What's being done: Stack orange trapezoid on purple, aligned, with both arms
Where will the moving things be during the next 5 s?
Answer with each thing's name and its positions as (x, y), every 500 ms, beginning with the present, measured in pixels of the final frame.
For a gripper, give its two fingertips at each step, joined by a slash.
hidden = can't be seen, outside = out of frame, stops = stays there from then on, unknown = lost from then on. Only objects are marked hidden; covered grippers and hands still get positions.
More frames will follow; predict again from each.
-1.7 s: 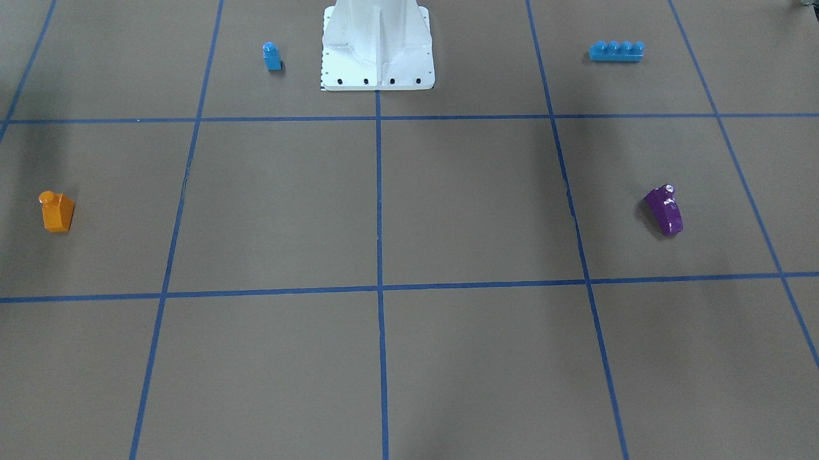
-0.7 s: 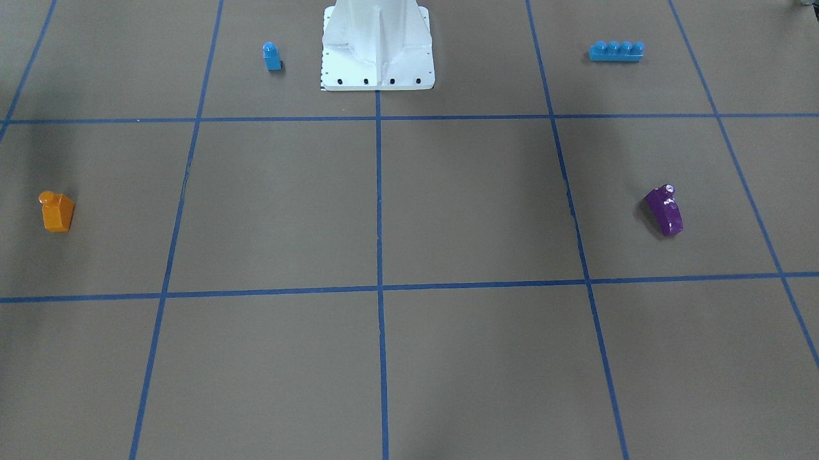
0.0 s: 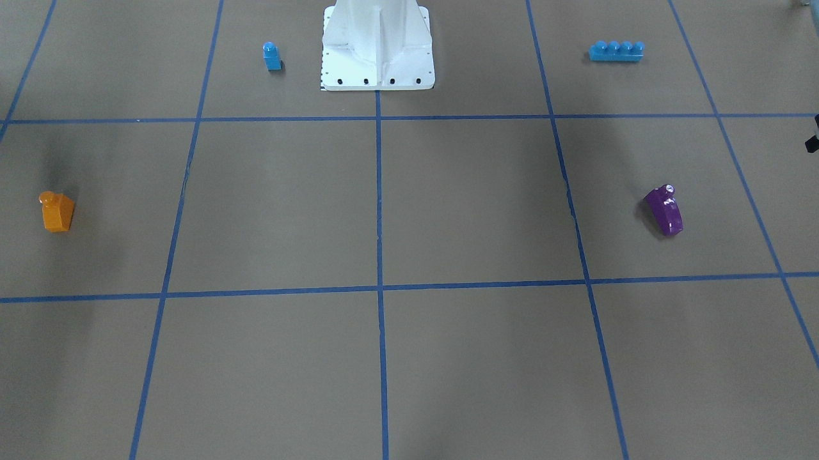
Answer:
purple sloped block: (664, 211) (664, 211) (662, 211) (659, 211) (656, 211) (588, 214) (493, 218) (409, 221) (389, 218) (378, 217) (380, 218)
robot's left gripper: outside/(808, 149) (777, 173)/(736, 172) (704, 195)/(666, 198) (675, 199)/(642, 202) (659, 202)/(645, 203) (618, 207)/(603, 207) (494, 205)/(477, 204) (413, 211)/(396, 210) (386, 209)/(370, 208) stops

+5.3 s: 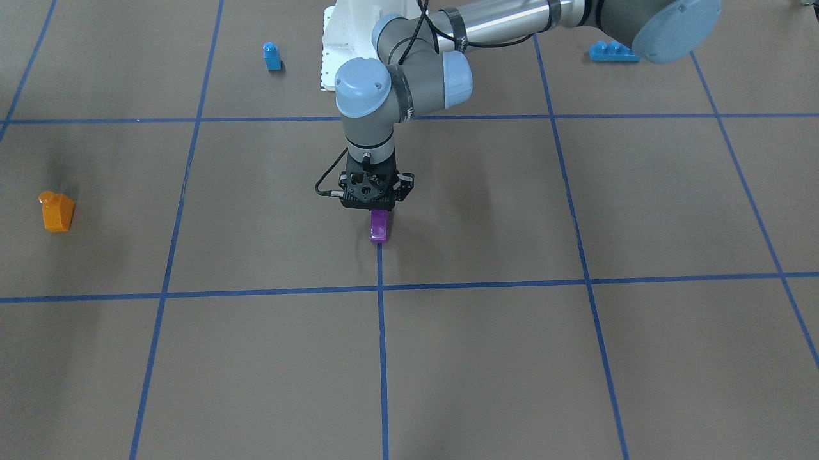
orange trapezoid block: (56, 212) (56, 212) (56, 212) (56, 212) (56, 212) (56, 212) (56, 212) (56, 212) (58, 213) (65, 214) (81, 216)
robot's left gripper: (387, 210)/(371, 209) (394, 210)/(367, 209) (419, 210)/(374, 205) (551, 197)/(505, 182) (707, 193)/(657, 172) (736, 187)/(686, 166) stops
robot's right gripper: outside outside outside outside (18, 190)/outside (50, 197)/outside (63, 208)/(14, 215) (64, 211)/(25, 217) (69, 210)/(37, 214) (65, 211)/(47, 214) (90, 213)/(72, 217)

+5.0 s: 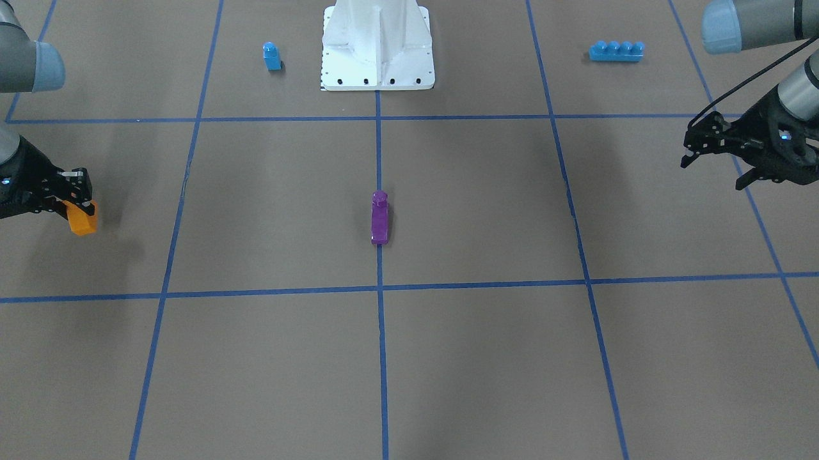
orange trapezoid block: (81, 216) (180, 208) (279, 200) (353, 195) (381, 194) stops
robot's right gripper: (90, 213)/(72, 217) (172, 222)/(154, 227) (279, 201)/(260, 205) (369, 191)/(352, 194) (388, 194)/(371, 196) stops

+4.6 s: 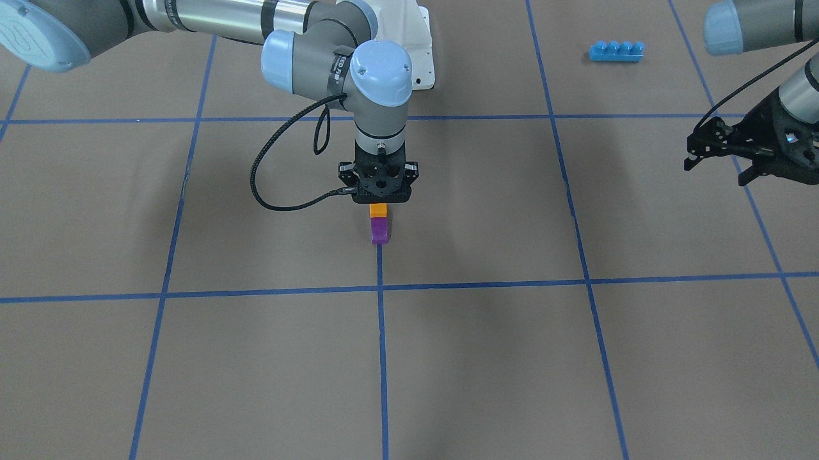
robot's left gripper: (738, 182)/(688, 167) (738, 182)/(688, 168) (738, 182)/(688, 168) (738, 182)/(688, 168) (738, 183)/(688, 169) (738, 183)/(688, 169) (737, 182)/(687, 168) (743, 180)/(693, 167) (781, 174)/(731, 166) outside/(804, 167) outside
robot's right gripper: (384, 198)/(368, 198) (385, 198)/(369, 198) (385, 198)/(369, 198) (385, 197)/(369, 197) (384, 196)/(368, 197) (390, 196)/(362, 197) (400, 198)/(354, 199) (375, 217)/(322, 217) (264, 226)/(202, 233) (64, 237)/outside outside

